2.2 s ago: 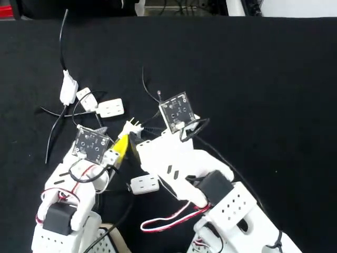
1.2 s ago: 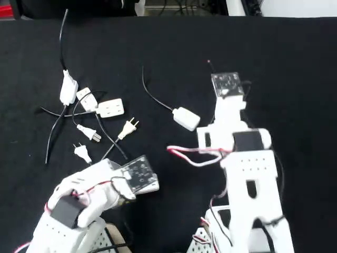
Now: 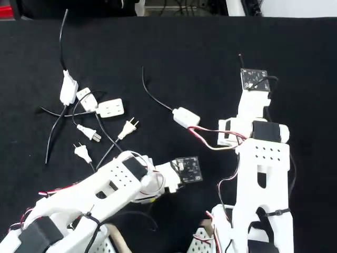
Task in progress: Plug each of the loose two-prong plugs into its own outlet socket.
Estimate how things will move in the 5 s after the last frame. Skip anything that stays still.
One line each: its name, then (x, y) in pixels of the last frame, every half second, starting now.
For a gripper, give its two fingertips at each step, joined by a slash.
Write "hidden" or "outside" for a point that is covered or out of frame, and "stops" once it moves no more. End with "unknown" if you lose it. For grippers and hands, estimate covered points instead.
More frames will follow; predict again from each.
white two-prong plug with black cord: hidden hidden hidden (172, 144) (161, 156) (160, 162) (160, 165) (159, 168) (159, 169) (162, 164) hidden
left gripper: (147, 193)/(144, 176) (157, 178)/(147, 164) (166, 179)/(148, 160) (128, 165)/(107, 151) (113, 173)/(93, 161) (112, 181)/(94, 168) (114, 183)/(96, 169) (117, 183)/(99, 169) (124, 181)/(105, 168) (145, 183)/(131, 167) (151, 181)/(139, 167)
right gripper: (240, 132)/(247, 132) (243, 131)/(250, 131) (233, 128)/(241, 128) (180, 145)/(187, 140) (158, 158)/(165, 152) (156, 164)/(163, 158) (156, 167)/(163, 161) (156, 171)/(163, 164) (157, 172)/(165, 165) (165, 168)/(174, 158) (181, 164)/(192, 155)

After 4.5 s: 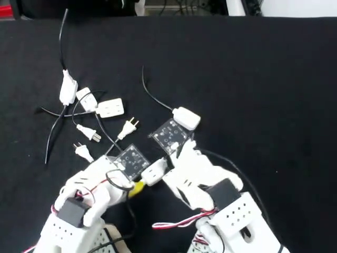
white outlet socket with black cord: (155, 172) hidden hidden hidden hidden hidden hidden hidden (46, 94) stops
white two-prong plug with black cord: (162, 164) hidden hidden hidden hidden hidden hidden hidden (34, 89) stops
white two-prong plug with black cord: (83, 152) (84, 151) (84, 150) hidden hidden (58, 159) (58, 159) hidden hidden hidden hidden
left gripper: (145, 183)/(131, 167) (151, 181)/(139, 167) (156, 179)/(147, 166) (114, 142)/(101, 134) (75, 109)/(60, 105) (60, 92)/(44, 90) (76, 94)/(57, 86) (98, 108)/(85, 94) (114, 118)/(107, 99) (113, 109)/(104, 95) (111, 102)/(102, 91)
right gripper: (165, 168)/(174, 158) (181, 164)/(192, 155) (197, 161)/(210, 153) (196, 159)/(209, 152) (195, 158)/(208, 151) (193, 160)/(205, 152) stops

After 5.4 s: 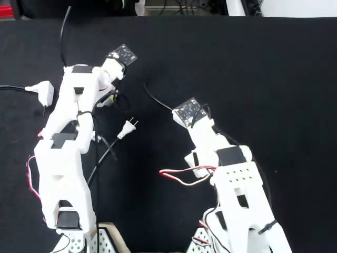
white outlet socket with black cord: hidden hidden hidden (133, 171) (133, 171) (133, 171) (133, 171) (133, 171) (133, 171) (149, 174) (156, 174)
white two-prong plug with black cord: (128, 129) (128, 129) (128, 129) (128, 129) (128, 129) (128, 129) (128, 129) (128, 129) (127, 130) (137, 103) hidden
white two-prong plug with black cord: (88, 133) (87, 137) hidden (82, 160) hidden (82, 160) stops
left gripper: (110, 102)/(100, 91) (117, 108)/(107, 96) (132, 149)/(123, 136) (138, 178)/(129, 164) (110, 155)/(90, 149) (87, 157)/(66, 157) (83, 167)/(63, 167) stops
right gripper: (193, 160)/(205, 152) (195, 158)/(207, 151) (205, 149)/(218, 144) (201, 147)/(213, 140) (177, 142)/(188, 133) (137, 131)/(148, 121) (120, 129)/(135, 126) (121, 130)/(133, 130) (123, 128)/(132, 128) (133, 100)/(141, 99) (141, 76)/(149, 71)

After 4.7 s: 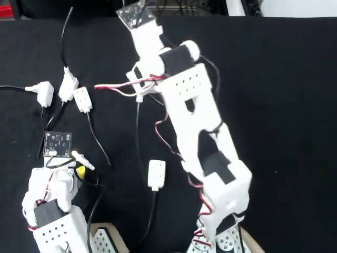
white outlet socket with black cord: (156, 174) (156, 174) (156, 174) (156, 174) hidden hidden hidden (132, 146) stops
white two-prong plug with black cord: (141, 92) hidden (213, 141) (230, 150) (229, 153) (228, 155) (215, 154) (201, 152) (194, 152) (190, 152) (187, 151)
left gripper: (85, 167)/(65, 167) (86, 168)/(66, 166) (107, 168)/(87, 160) (152, 167)/(133, 155) (157, 172)/(141, 162) (162, 178)/(148, 168) (153, 167)/(139, 154) (143, 156)/(129, 140) (130, 155)/(116, 140) (121, 156)/(104, 144) (111, 159)/(92, 150)
right gripper: (137, 89)/(145, 87) (144, 67)/(152, 61) (207, 141)/(213, 135) (226, 149)/(233, 144) (225, 151)/(232, 147) (224, 153)/(232, 149) (211, 152)/(217, 147) (197, 152)/(203, 146) (190, 151)/(196, 146) (186, 152)/(192, 146) (182, 151)/(190, 146)

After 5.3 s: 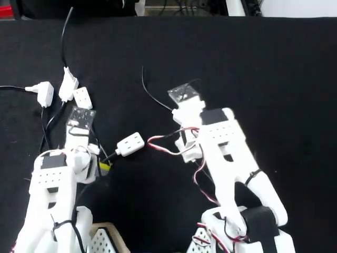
white two-prong plug with black cord: (187, 151) hidden hidden (183, 142) (179, 143) (179, 143) (179, 143) (181, 145) (188, 152) (194, 158) (197, 162)
right gripper: (183, 151)/(190, 147) (180, 153)/(187, 148) (181, 150)/(186, 143) (183, 146)/(184, 138) (180, 148)/(183, 137) (179, 149)/(189, 139) (184, 141)/(195, 144) (187, 138)/(200, 146) (188, 142)/(201, 145) (189, 147)/(203, 144) (190, 151)/(204, 146)

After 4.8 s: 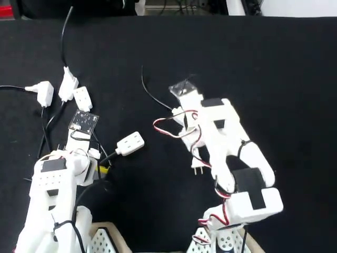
white two-prong plug with black cord: (197, 162) (197, 162) (196, 162) (195, 163) (192, 161) (179, 144) (167, 128) (153, 125) (137, 134) (141, 139) (142, 142)
left gripper: (108, 171)/(90, 161) (108, 171)/(90, 161) (108, 171)/(90, 161) (108, 171)/(90, 161) (109, 170)/(92, 160) (117, 168)/(99, 156) (124, 165)/(107, 153) (132, 161)/(114, 148) (137, 157)/(118, 144) (129, 154)/(109, 144) (113, 160)/(94, 151)
right gripper: (190, 150)/(204, 144) (190, 154)/(203, 149) (190, 158)/(202, 154) (189, 160)/(199, 156) (186, 157)/(195, 154) (174, 143)/(183, 141) (161, 129)/(171, 127) (147, 127)/(157, 125) (131, 135)/(141, 133) (136, 139)/(145, 136) (137, 143)/(146, 138)

